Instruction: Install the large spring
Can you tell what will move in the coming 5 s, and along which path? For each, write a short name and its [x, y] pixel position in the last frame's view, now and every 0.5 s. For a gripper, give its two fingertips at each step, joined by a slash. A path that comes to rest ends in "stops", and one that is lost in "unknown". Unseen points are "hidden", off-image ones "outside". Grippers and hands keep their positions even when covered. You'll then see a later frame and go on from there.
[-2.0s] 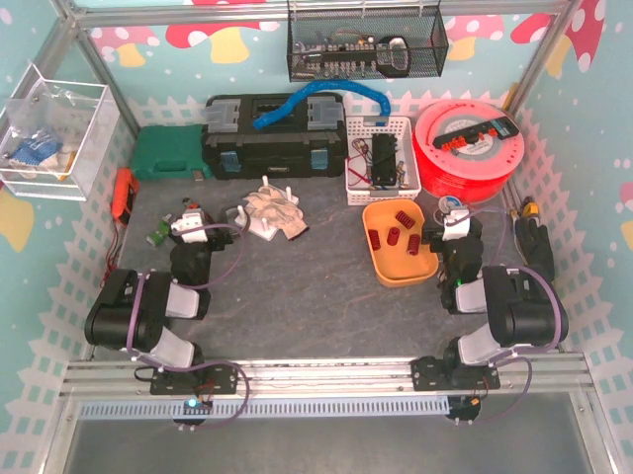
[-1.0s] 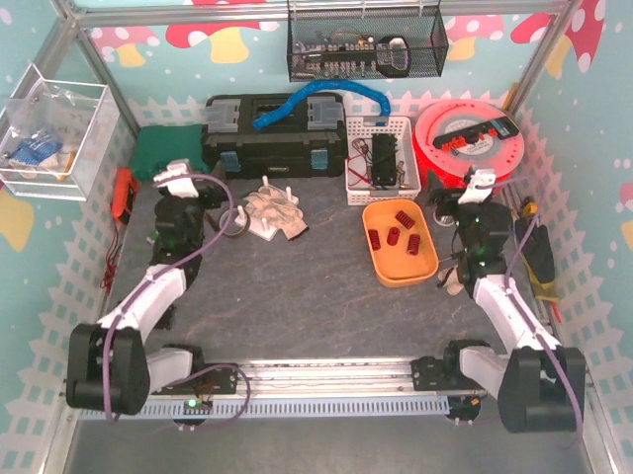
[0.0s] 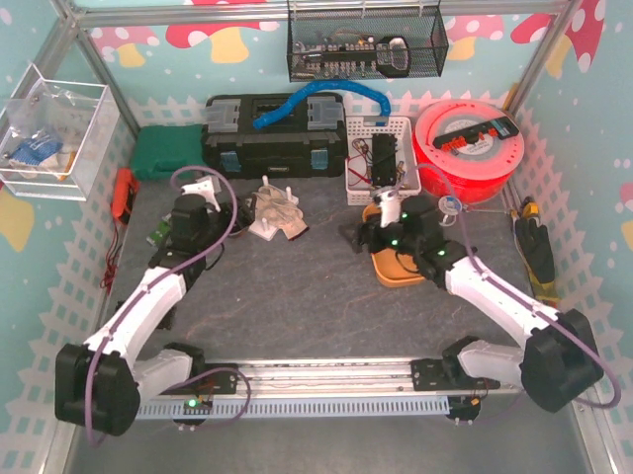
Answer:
robot's left gripper: [228, 205]/[254, 197] [227, 206]/[243, 204] [233, 215]/[245, 215] [238, 221]/[249, 222] [242, 224]/[250, 225] [247, 214]/[250, 215] [239, 198]/[242, 198] [206, 242]/[208, 240] [197, 258]/[199, 255] [189, 267]/[199, 249] [201, 230]/[225, 209]
robot's right gripper: [341, 228]/[368, 218] [345, 244]/[374, 229] [347, 236]/[377, 221] [351, 233]/[382, 218] [353, 233]/[385, 219] [354, 233]/[386, 219] [354, 236]/[386, 222] [355, 236]/[386, 223] [354, 237]/[386, 225] [355, 237]/[387, 225] [345, 231]/[373, 219]

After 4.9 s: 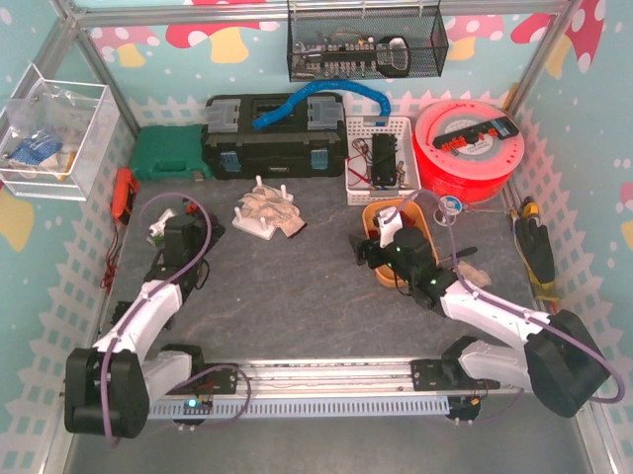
beige work glove: [273, 209] [273, 209] [273, 209] [271, 208] [270, 208] [278, 205] [288, 201] [304, 194] [315, 190] stops
robot's left gripper: [191, 240]/[214, 216] [232, 225]/[260, 219] [223, 233]/[252, 227] [219, 230]/[248, 224] [220, 231]/[249, 225] [221, 231]/[249, 225] [221, 231]/[250, 225] [233, 231]/[260, 228] [235, 231]/[262, 229] [236, 230]/[263, 229] [251, 228]/[279, 233]
robot's right gripper: [350, 236]/[380, 224] [318, 222]/[333, 215] [296, 225]/[307, 220] [283, 220]/[296, 213] [284, 222]/[292, 217] [284, 223]/[292, 218] [288, 211]/[288, 210] [310, 191]/[311, 190] [319, 185]/[320, 185] [316, 193]/[331, 192] [315, 194]/[338, 189]

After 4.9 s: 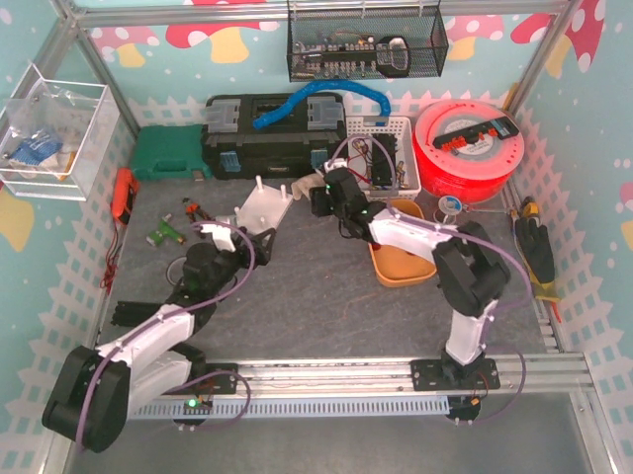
robot's left gripper: [246, 228]/[274, 231] [275, 231]/[302, 244] [276, 232]/[304, 245] [274, 230]/[302, 243] [273, 230]/[301, 243] [271, 229]/[300, 242] [266, 228]/[297, 236] [288, 226]/[303, 230] [323, 241]/[335, 248] [329, 250]/[338, 254] [329, 251]/[336, 255]
robot's right gripper: [311, 192]/[335, 188] [356, 218]/[377, 214] [400, 234]/[414, 236] [407, 244]/[419, 247] [406, 243]/[418, 246] [406, 236]/[417, 239] [384, 214]/[394, 213] [344, 254]/[352, 245] [330, 256]/[337, 246] [328, 259]/[335, 248] [325, 261]/[334, 248]

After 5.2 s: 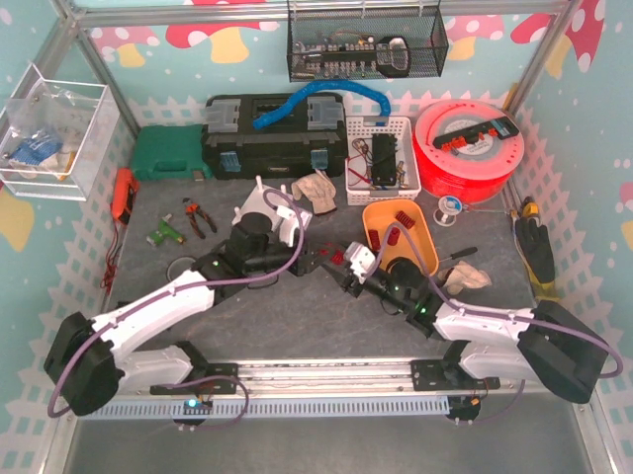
red spring: [331, 255] [320, 239] hidden hidden hidden hidden hidden hidden hidden [259, 184] [259, 184]
robot's left gripper: [327, 248]/[333, 251] [289, 214]/[298, 214] [256, 180]/[267, 178] [242, 172]/[253, 170] [248, 170]/[258, 169] [250, 172]/[260, 171] [252, 172]/[262, 171] [248, 174]/[265, 172] [244, 173]/[269, 169] [273, 215]/[305, 218] [281, 227]/[313, 236]
robot's right gripper: [323, 264]/[339, 241] [334, 242]/[367, 219] [341, 250]/[375, 231] [342, 249]/[376, 231] [345, 248]/[380, 231] [347, 247]/[382, 230] [348, 246]/[383, 230] [347, 248]/[382, 232] [354, 231]/[390, 219] [396, 219]/[427, 217] [401, 220]/[415, 218]

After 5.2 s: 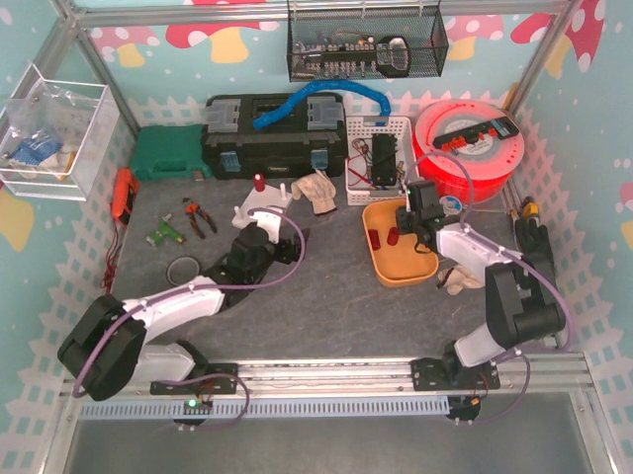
red spring: hidden hidden hidden hidden hidden [356, 221] [340, 241] [329, 253] [328, 253] [327, 254] [291, 216]
robot's left gripper: [275, 221]/[309, 230] [268, 218]/[302, 226] [267, 218]/[302, 226] [267, 219]/[302, 226] [263, 218]/[298, 224] [279, 222]/[308, 229] [315, 235]/[331, 242] [321, 244]/[333, 250] [327, 248]/[332, 251] [325, 248]/[330, 250] [286, 211]/[295, 212]
robot's right gripper: [404, 214]/[417, 211] [400, 215]/[412, 211] [398, 224]/[411, 220] [397, 224]/[406, 221] [399, 213]/[409, 210] [350, 228]/[359, 221] [325, 260]/[331, 250] [327, 255]/[334, 245] [325, 258]/[332, 247] [321, 260]/[334, 242] [331, 246]/[365, 222]

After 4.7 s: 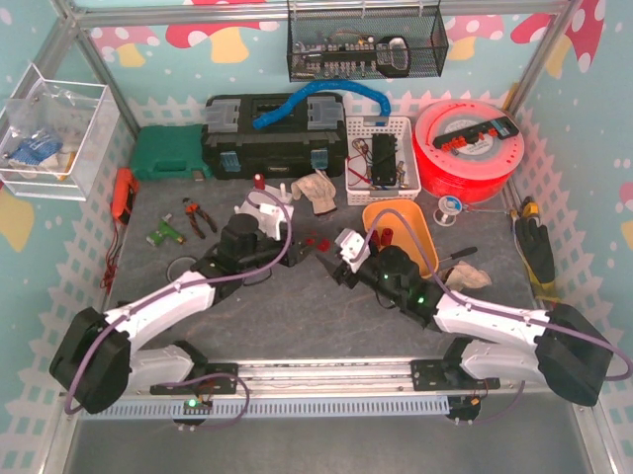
red spring: [318, 243] [283, 208] hidden hidden hidden hidden hidden hidden hidden hidden hidden
robot's left gripper: [313, 237]/[319, 239] [268, 202]/[278, 201] [227, 199]/[237, 196] [227, 201]/[237, 198] [230, 205]/[240, 203] [228, 208]/[245, 205] [232, 197]/[260, 192] [242, 221]/[277, 220] stops
robot's right gripper: [318, 255]/[339, 231] [342, 247]/[377, 227] [347, 250]/[382, 232] [346, 251]/[381, 232] [345, 252]/[380, 232] [345, 252]/[379, 233] [368, 235]/[403, 227] [397, 232]/[417, 230] [385, 244]/[402, 241] [382, 235]/[398, 232] [382, 230]/[393, 228]

